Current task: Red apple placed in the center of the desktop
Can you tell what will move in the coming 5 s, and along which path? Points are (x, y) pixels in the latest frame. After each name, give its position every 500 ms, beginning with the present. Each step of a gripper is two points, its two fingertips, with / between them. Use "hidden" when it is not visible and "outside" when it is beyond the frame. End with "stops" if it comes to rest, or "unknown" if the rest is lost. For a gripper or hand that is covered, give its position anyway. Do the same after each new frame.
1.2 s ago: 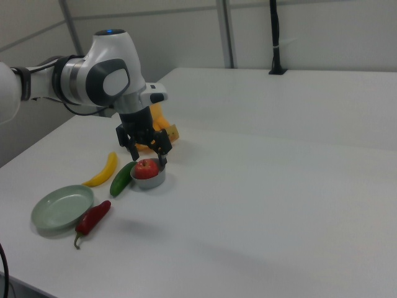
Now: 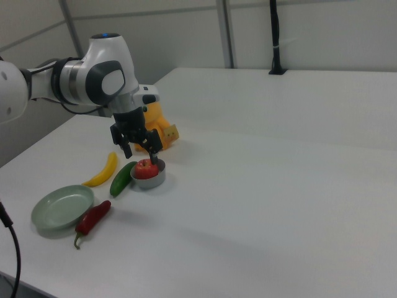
red apple: (146, 171) (146, 171) (146, 171) (146, 171) (148, 164) (150, 149) (169, 162) (191, 183) (203, 194) (200, 194) (197, 194)
gripper: (155, 163)/(131, 157) (157, 159)/(136, 153) (153, 164)/(133, 159) (156, 171)/(138, 168) (156, 166)/(140, 164) (158, 140)/(143, 137) (177, 158)/(160, 157) (205, 183)/(187, 181) (213, 193)/(195, 190) (209, 191)/(191, 189) (203, 190)/(186, 187)

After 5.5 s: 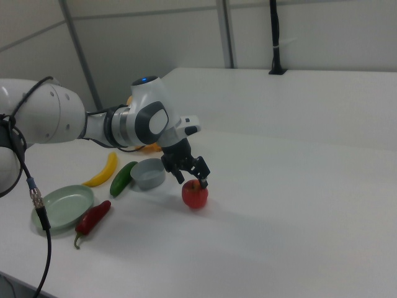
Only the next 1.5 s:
gripper: (205, 187)/(183, 183) (191, 173)/(169, 170) (164, 155)/(142, 150) (155, 157)/(133, 150)

